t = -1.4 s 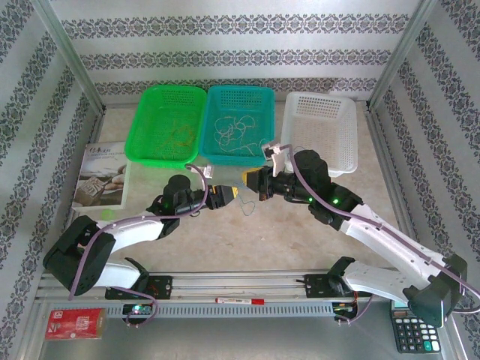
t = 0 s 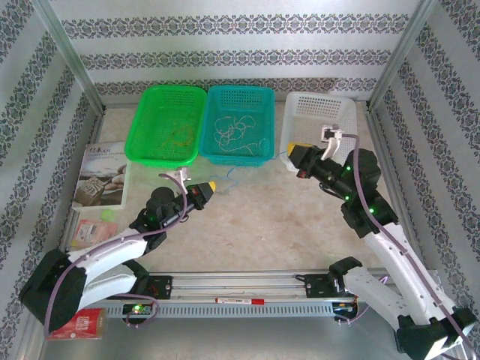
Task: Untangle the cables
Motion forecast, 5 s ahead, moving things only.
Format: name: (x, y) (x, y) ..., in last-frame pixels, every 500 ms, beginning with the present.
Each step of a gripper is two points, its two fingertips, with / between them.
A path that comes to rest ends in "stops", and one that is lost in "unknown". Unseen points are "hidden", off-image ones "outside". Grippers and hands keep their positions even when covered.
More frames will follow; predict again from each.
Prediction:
long thin blue cable: (239, 172) (251, 166) (283, 161) (314, 156) (315, 121) (318, 117) (311, 150) stops
robot's left gripper: (214, 184)/(214, 184) (197, 185)/(197, 185) (189, 183)/(190, 183) (183, 185)/(195, 182) (182, 181)/(201, 176) (182, 181)/(201, 177) (183, 181)/(202, 177) (183, 182)/(202, 178) (164, 174)/(191, 172) (126, 164)/(157, 161) (140, 175)/(167, 176)
robot's right gripper: (288, 145)/(288, 145) (322, 135)/(322, 135) (327, 136)/(327, 136) (320, 96)/(320, 96) (320, 52)/(320, 52) (343, 33)/(343, 33) (321, 103)/(321, 103) (318, 94)/(339, 102) (317, 130)/(341, 139) (320, 160)/(347, 165) (315, 161)/(342, 163)

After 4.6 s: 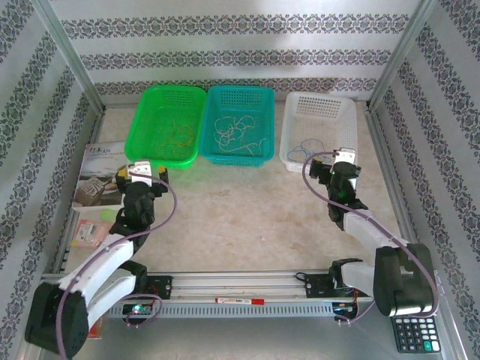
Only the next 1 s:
robot's left gripper: (128, 169)/(158, 167) (142, 176)/(169, 177) (144, 171)/(170, 172)
robot's right gripper: (320, 160)/(346, 165) (314, 160)/(341, 162) (312, 158)/(339, 159)

